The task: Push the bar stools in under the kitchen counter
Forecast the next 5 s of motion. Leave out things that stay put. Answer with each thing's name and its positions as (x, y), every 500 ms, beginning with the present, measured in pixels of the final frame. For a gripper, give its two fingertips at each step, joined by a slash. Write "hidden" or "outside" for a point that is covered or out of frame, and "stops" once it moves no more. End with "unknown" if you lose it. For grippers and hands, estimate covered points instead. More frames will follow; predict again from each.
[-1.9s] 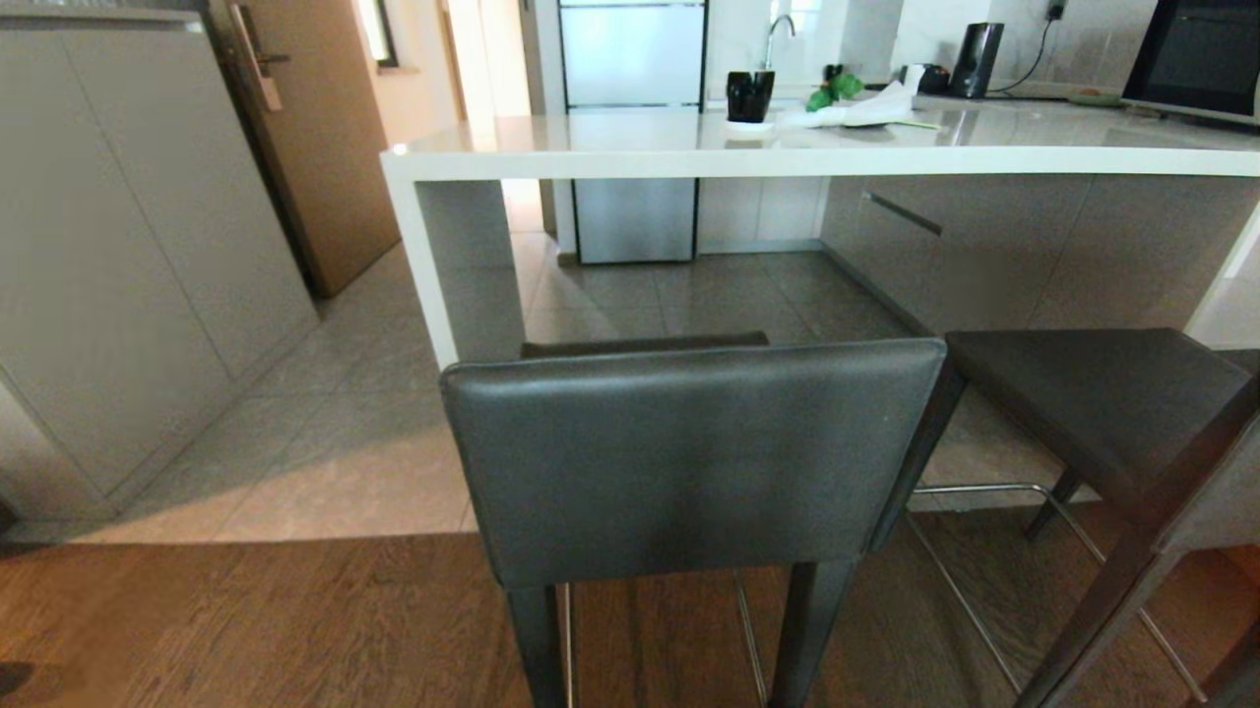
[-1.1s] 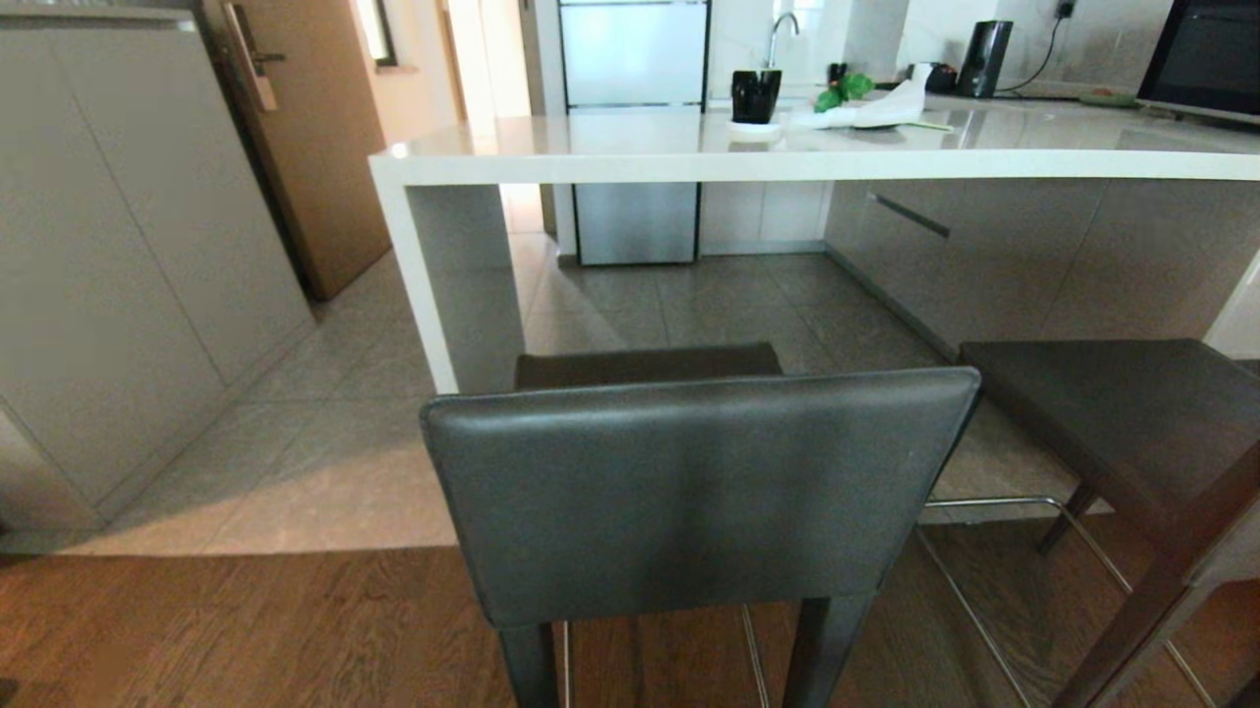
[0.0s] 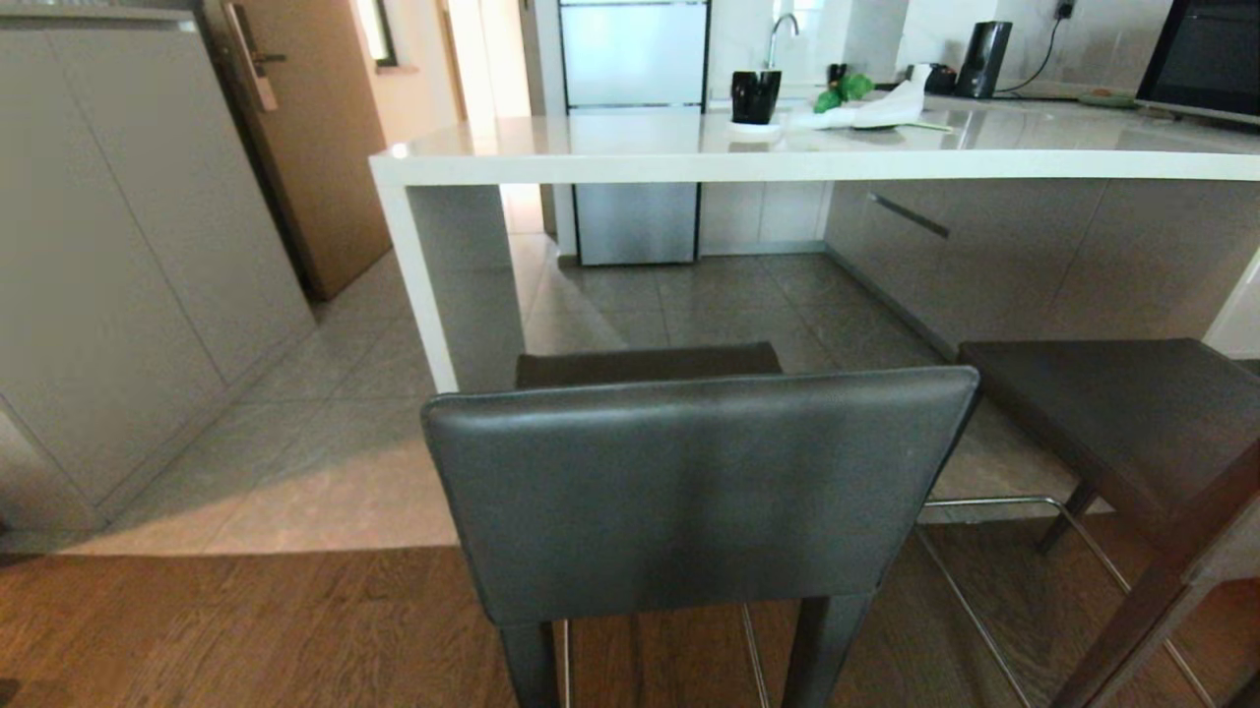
robot's left gripper: outside outside outside outside outside (107, 529)/(111, 529) (265, 466)/(269, 466) (360, 471)/(363, 471) (388, 455)/(391, 455) (429, 452)/(432, 452) (458, 456)/(461, 456)
robot's right gripper: outside outside outside outside outside (1250, 531)/(1255, 531) (1083, 435)/(1086, 434) (1009, 405)/(1013, 405) (946, 410)/(949, 410) (929, 407)/(932, 407) (920, 402)/(923, 401)

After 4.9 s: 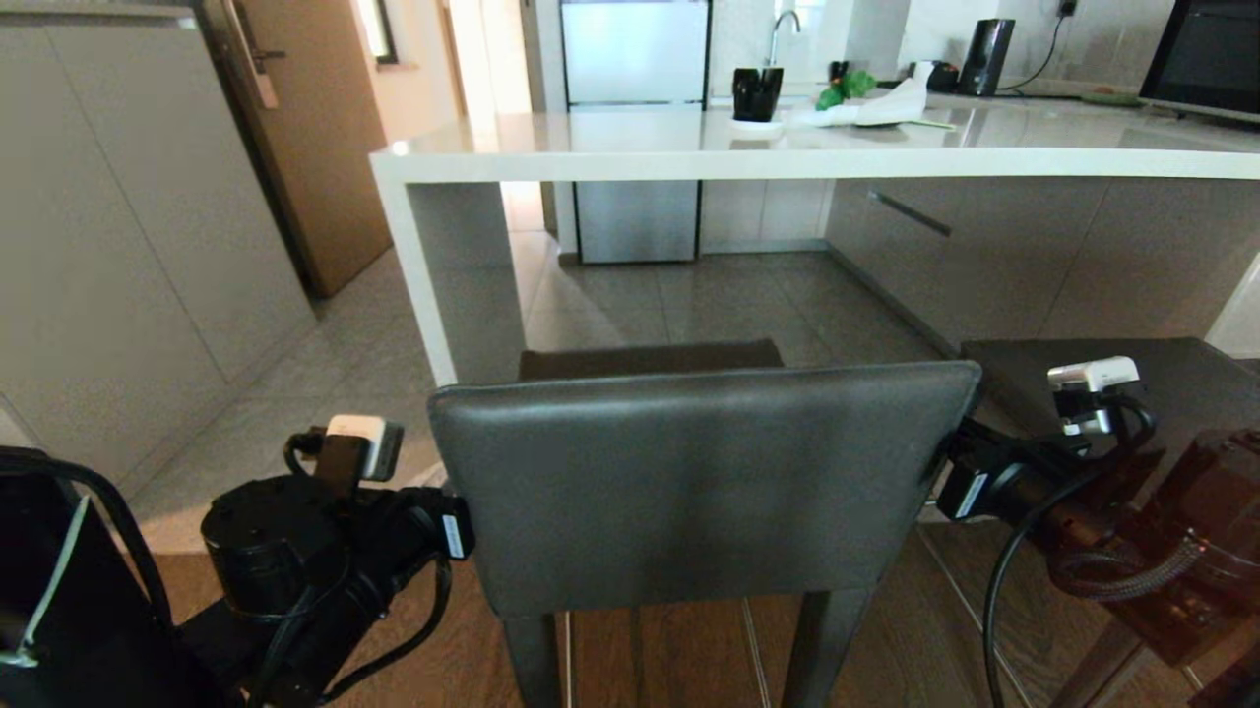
dark gray leather bar stool: (697, 525) (699, 520) (699, 519) (699, 519) (699, 519) (699, 519) (696, 517) (685, 508) (673, 498) (673, 488) (684, 477)
robot's left gripper: (456, 458)/(459, 458) (459, 449)/(461, 449) (424, 428)/(427, 428) (431, 451)/(434, 451) (440, 444)/(443, 444) (463, 437)/(466, 437) (473, 432)/(476, 432) (486, 426)/(489, 427) (486, 428)/(489, 428) (493, 419)/(496, 419) (508, 387)/(511, 387)
robot's right gripper: (921, 401)/(924, 401) (912, 410)/(915, 409) (931, 397)/(934, 396) (912, 393)/(915, 393) (909, 393)/(912, 392) (901, 393)/(904, 393) (885, 394)/(887, 393) (866, 372)/(869, 372) (847, 338)/(850, 337) (874, 359)/(877, 358) (880, 375)/(883, 374)

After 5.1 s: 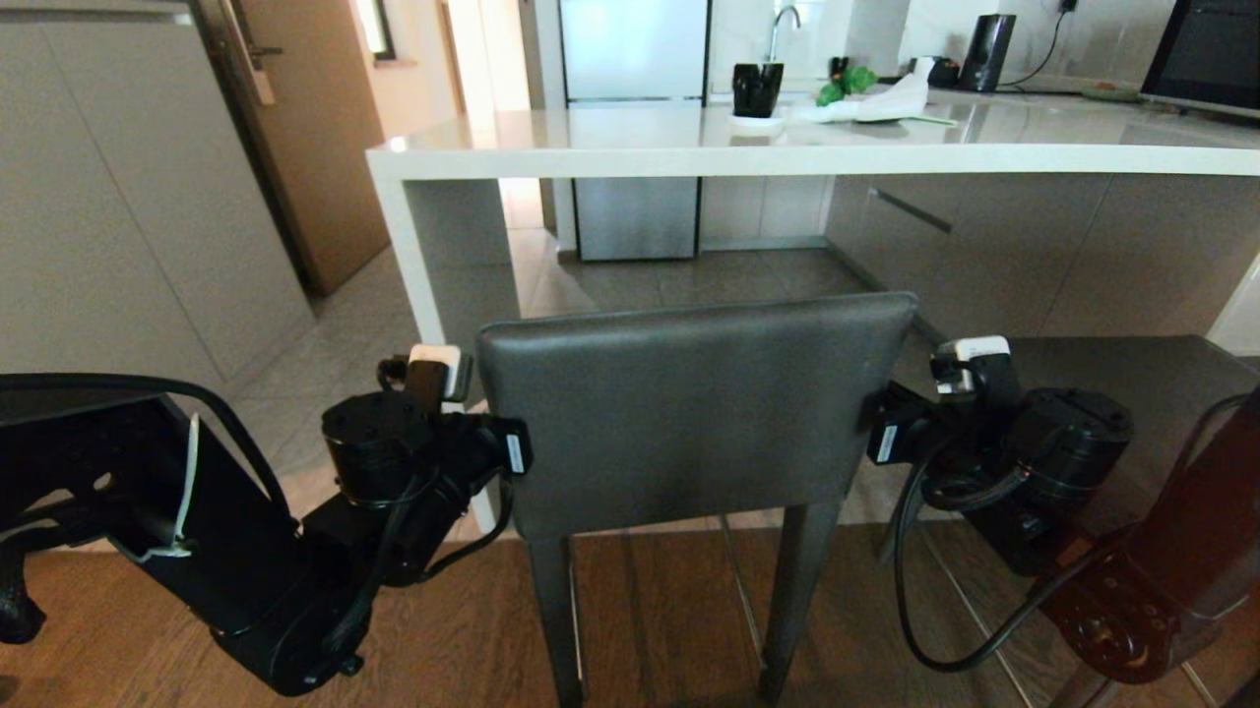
dark gray leather bar stool: (1142, 513) (1142, 513) (1142, 513) (1143, 515) (1156, 538) (1178, 574) (1202, 608) (1217, 633) stops
robot's left gripper: (509, 383)/(511, 383) (495, 380)/(498, 381) (499, 395)/(502, 395) (502, 388)/(505, 389) (502, 388)/(505, 388) (501, 389)/(503, 389) (499, 388)/(502, 388) (500, 389)/(503, 389) (477, 405)/(480, 405) (375, 454)/(379, 454) (147, 451)/(152, 450)
robot's right gripper: (880, 375)/(882, 375) (874, 365)/(877, 365) (874, 364)/(877, 364) (873, 364)/(876, 364) (871, 363)/(874, 363) (871, 364)/(874, 363) (870, 362)/(873, 362) (870, 364)/(873, 363) (885, 378)/(888, 377) (991, 419)/(994, 419) (1216, 411)/(1221, 411)

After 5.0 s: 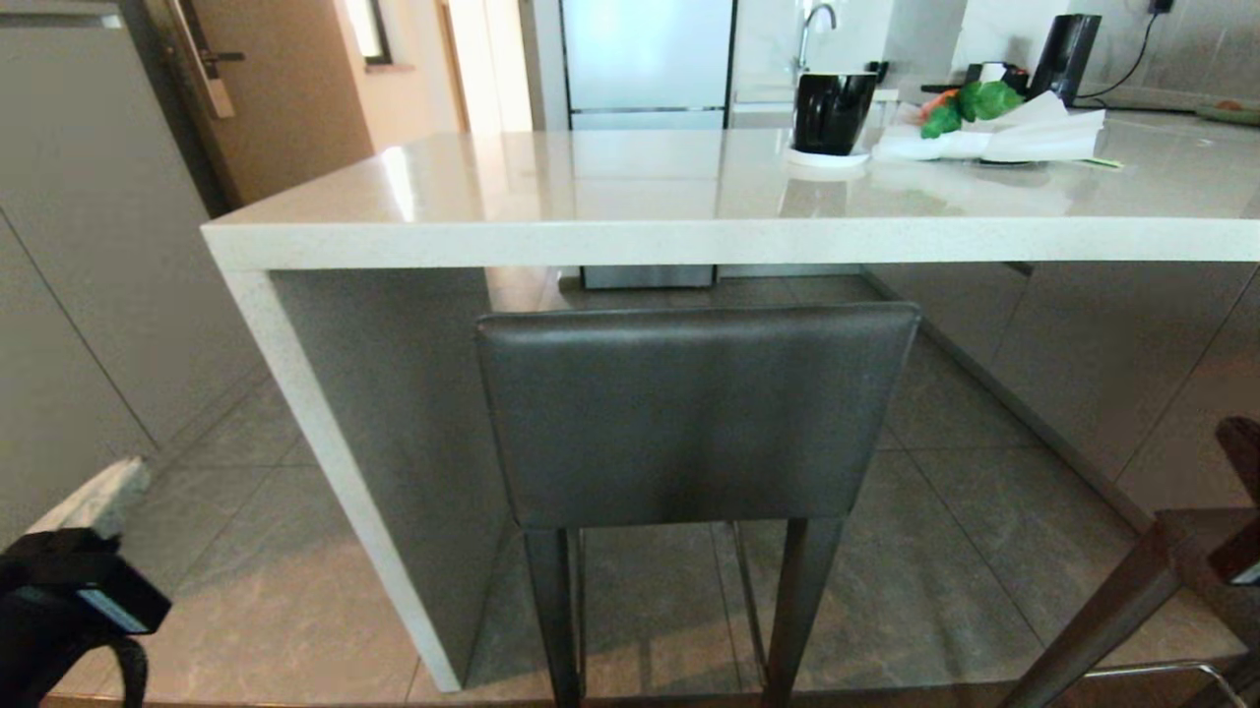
dark gray leather bar stool: (691, 478) (691, 478) (691, 478) (691, 478) (691, 478) (685, 462) (674, 427) (663, 393) (656, 364) (644, 350) (626, 350)
dark gray leather bar stool: (1217, 633) (1217, 633) (1217, 633) (1217, 633) (1217, 633) (1207, 619) (1185, 587) (1162, 552) (1138, 519) (1118, 504) (1104, 505)
robot's left gripper: (147, 451)/(152, 450) outside outside outside outside stops
robot's right gripper: (1216, 411)/(1221, 411) outside outside outside outside stops

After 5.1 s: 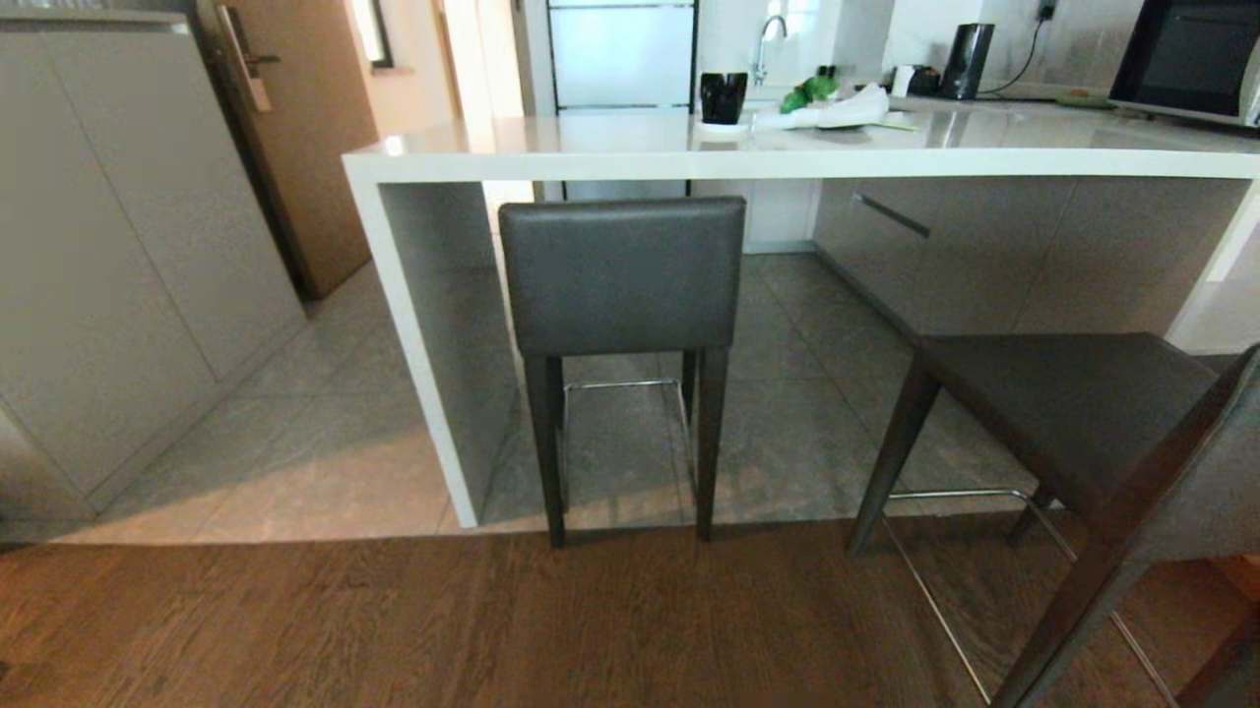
dark gray leather bar stool: (624, 350) (569, 348) (514, 348) (463, 348) (420, 348) (376, 349) (330, 350) (287, 350) stops
dark gray leather bar stool: (1102, 505) (1075, 505) (1042, 505) (1004, 507) (955, 509) (869, 511) (759, 512) (649, 513) stops
robot's left gripper: outside outside outside outside outside outside outside outside outside (39, 570)/(44, 570) (249, 418)/(253, 418)
robot's right gripper: outside outside outside outside outside outside outside outside outside outside (1046, 392)/(1050, 391)

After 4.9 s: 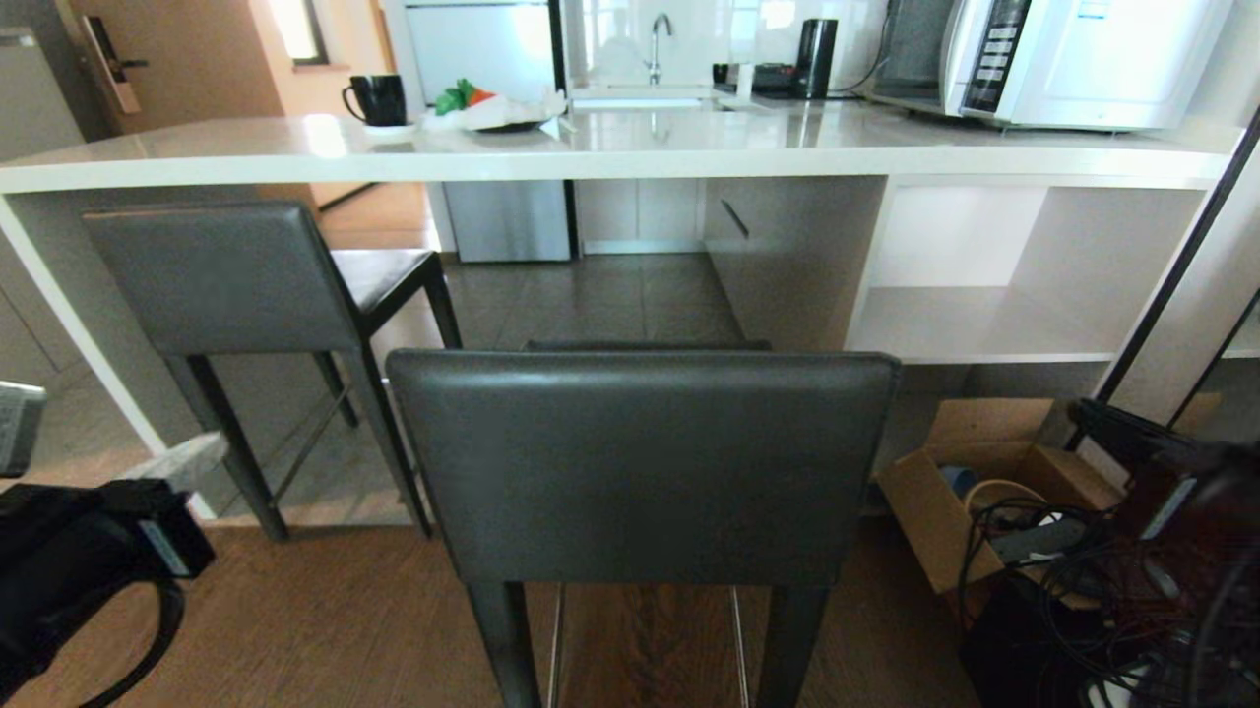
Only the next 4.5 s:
dark gray leather bar stool: (283, 348) (283, 348) (283, 348) (283, 348) (283, 348) (283, 348) (283, 348) (267, 367) (258, 377) (258, 376)
dark gray leather bar stool: (644, 513) (644, 513) (644, 513) (643, 512) (640, 509) (640, 485) (645, 486) (647, 482) (652, 487) (656, 494)
robot's left gripper: (225, 427)/(229, 427) (367, 407)/(371, 408) (416, 395)/(419, 396) (430, 411)/(433, 412) (444, 415)/(447, 415) (475, 395)/(478, 396) (486, 396)/(489, 396) (488, 393)/(491, 393) (491, 407)/(494, 408) (516, 450)/(519, 451)
robot's right gripper: (1069, 395)/(1073, 394) (934, 402)/(937, 401) (875, 412)/(879, 412) (846, 409)/(849, 409) (831, 402)/(834, 402) (806, 372)/(809, 372) (811, 373)/(814, 373) (812, 370)/(815, 369) (821, 381)/(824, 380) (823, 349)/(826, 348)

